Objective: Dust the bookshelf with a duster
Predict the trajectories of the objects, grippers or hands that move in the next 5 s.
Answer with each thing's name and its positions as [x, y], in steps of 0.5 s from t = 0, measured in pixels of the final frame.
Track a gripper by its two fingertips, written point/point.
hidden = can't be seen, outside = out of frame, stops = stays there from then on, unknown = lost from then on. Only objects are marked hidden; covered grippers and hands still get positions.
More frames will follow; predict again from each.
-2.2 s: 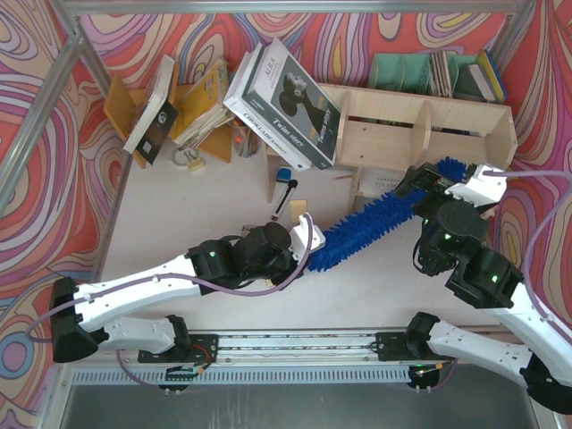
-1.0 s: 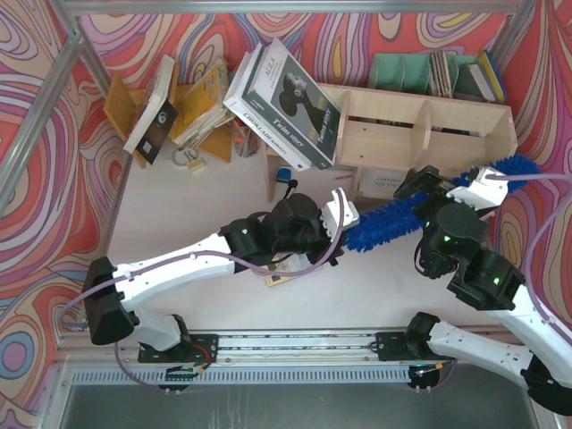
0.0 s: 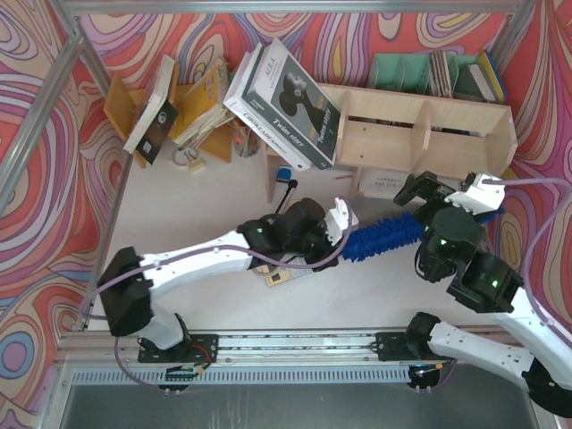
blue fluffy duster: [409, 229] [407, 228] [397, 252] [394, 215] [384, 138] [373, 93] [389, 114] [417, 113] [432, 98] [457, 162] [446, 133]
robot's left gripper: [335, 255]/[339, 263] [339, 256]/[343, 264] [330, 277]/[334, 285] [316, 264]/[321, 272] [304, 212]/[312, 219] [307, 172]/[317, 178] [328, 191]/[336, 198] [324, 181]/[333, 188] [354, 181]/[362, 188] [376, 212]/[381, 221] [351, 206]/[358, 216]
robot's right gripper: [413, 176]/[450, 194] [420, 175]/[456, 194] [420, 182]/[456, 201] [435, 181]/[469, 204] [461, 165]/[491, 189] [450, 169]/[482, 191] [451, 173]/[483, 196] [453, 174]/[484, 198] [447, 177]/[476, 201] [444, 179]/[473, 203] [449, 181]/[477, 204]

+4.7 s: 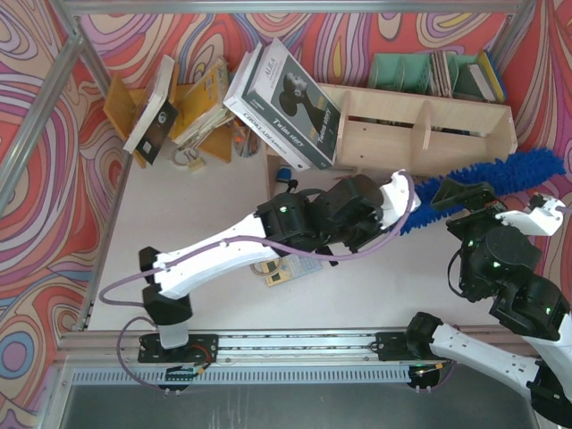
blue fluffy duster: [467, 189] [429, 88] [246, 82] [181, 95] [212, 144] [243, 182] [239, 207] [207, 159] [195, 120] [252, 107] [373, 122]
robot's left gripper: [369, 223]/[375, 233] [332, 184]/[341, 193] [216, 161]/[229, 164] [164, 193]/[176, 193] [196, 229]/[207, 231] [221, 248]/[231, 250] [224, 278]/[233, 279] [199, 245]/[208, 245] [177, 223]/[187, 224] [227, 201]/[236, 207] [296, 212]/[303, 219]
robot's right gripper: [447, 180]/[475, 204] [455, 181]/[483, 205] [442, 182]/[472, 204] [423, 182]/[455, 203] [415, 186]/[446, 206] [414, 190]/[445, 210] [416, 191]/[446, 211] [415, 192]/[445, 212] [413, 193]/[444, 212] [416, 188]/[445, 206] [389, 181]/[415, 188]

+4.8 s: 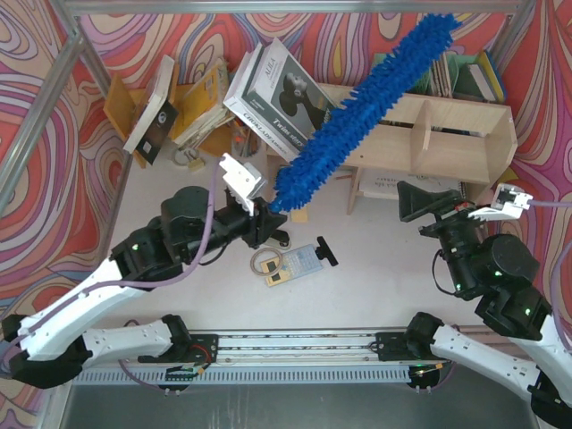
blue fluffy duster: [359, 120] [397, 126] [401, 113] [405, 136] [410, 171] [413, 176] [409, 187] [408, 197] [406, 208] [398, 227] [382, 238]
robot's left gripper: [280, 209]/[287, 216] [314, 220]/[321, 228] [317, 221]/[324, 228] [323, 235]/[329, 243] [322, 251]/[327, 259] [324, 253]/[329, 261] [321, 255]/[326, 262] [314, 249]/[325, 261] [306, 245]/[322, 262] [283, 227]/[310, 252] [255, 221]/[286, 240]
robot's right gripper: [401, 183]/[428, 191] [356, 176]/[383, 182] [356, 174]/[382, 177] [368, 164]/[393, 171] [364, 172]/[379, 180] [375, 176]/[378, 179] [373, 185]/[376, 188] [375, 193]/[377, 197] [382, 196]/[382, 201] [377, 216]/[377, 221] [360, 232]/[361, 236]

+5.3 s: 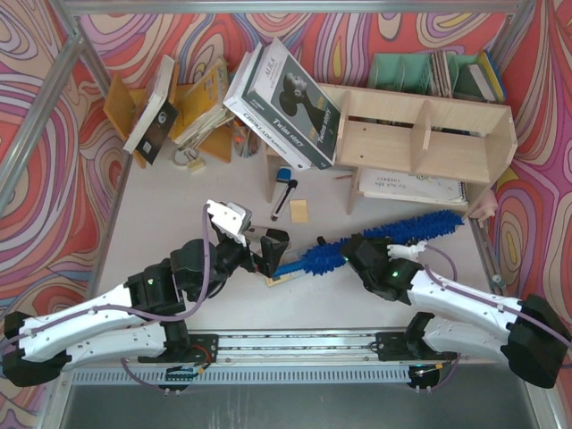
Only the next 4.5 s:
blue fluffy duster: [372, 244] [368, 240] [364, 240] [360, 240] stops
robot's left gripper: [255, 223]/[286, 242] [253, 226]/[284, 244] [254, 226]/[285, 244] [250, 222]/[282, 239] [239, 219]/[274, 227] [201, 204]/[235, 198] [168, 215]/[199, 207] [168, 218]/[197, 213] [159, 218]/[189, 211] [162, 219]/[191, 212]
robot's right gripper: [353, 236]/[354, 241] [355, 230]/[355, 235] [353, 229]/[353, 239] [351, 219]/[352, 246] [360, 221]/[371, 248] [364, 223]/[395, 229] [375, 216]/[405, 222] [378, 216]/[408, 221] [378, 211]/[408, 215] [376, 209]/[405, 210]

